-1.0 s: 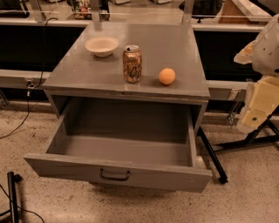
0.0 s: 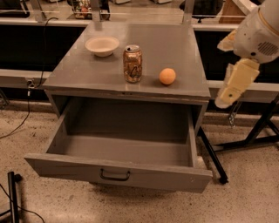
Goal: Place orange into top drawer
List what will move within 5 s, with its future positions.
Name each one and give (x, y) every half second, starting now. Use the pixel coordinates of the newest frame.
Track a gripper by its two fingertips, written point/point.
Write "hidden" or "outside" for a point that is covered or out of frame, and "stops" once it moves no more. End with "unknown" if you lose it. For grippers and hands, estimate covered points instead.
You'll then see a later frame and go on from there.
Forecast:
orange: (167, 76) (167, 76) (167, 76) (167, 76) (167, 76) (167, 76) (167, 76) (166, 76) (162, 77) (155, 73) (150, 84)
robot gripper: (220, 105)/(219, 47) (201, 93)/(207, 42) (187, 86)/(200, 39) (185, 88)/(200, 41) (174, 91)/(194, 50) (162, 94)/(185, 59) (155, 93)/(179, 64) (153, 88)/(172, 68) (153, 81)/(162, 70) (147, 78)/(155, 64) (141, 91)/(149, 76)

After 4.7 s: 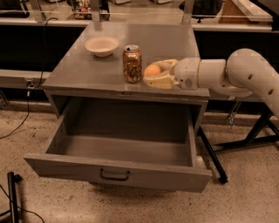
orange: (153, 73) (148, 89) (145, 103) (142, 115) (141, 127) (141, 133) (140, 130) (143, 130) (145, 133) (143, 134) (143, 135)
robot gripper: (144, 79)/(152, 64) (140, 96)/(147, 81) (136, 110)/(143, 95) (133, 122)/(141, 107) (132, 134)/(141, 119) (133, 140)/(141, 126) (133, 137)/(140, 123) (136, 136)/(143, 122) (138, 139)/(144, 125) (137, 141)/(143, 127) (136, 142)/(142, 128)

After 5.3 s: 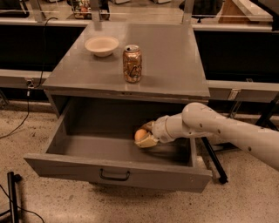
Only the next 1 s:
orange: (141, 135) (143, 137) (150, 138)
robot gripper: (136, 142)/(141, 128) (136, 146)/(143, 126) (137, 155)/(148, 115)

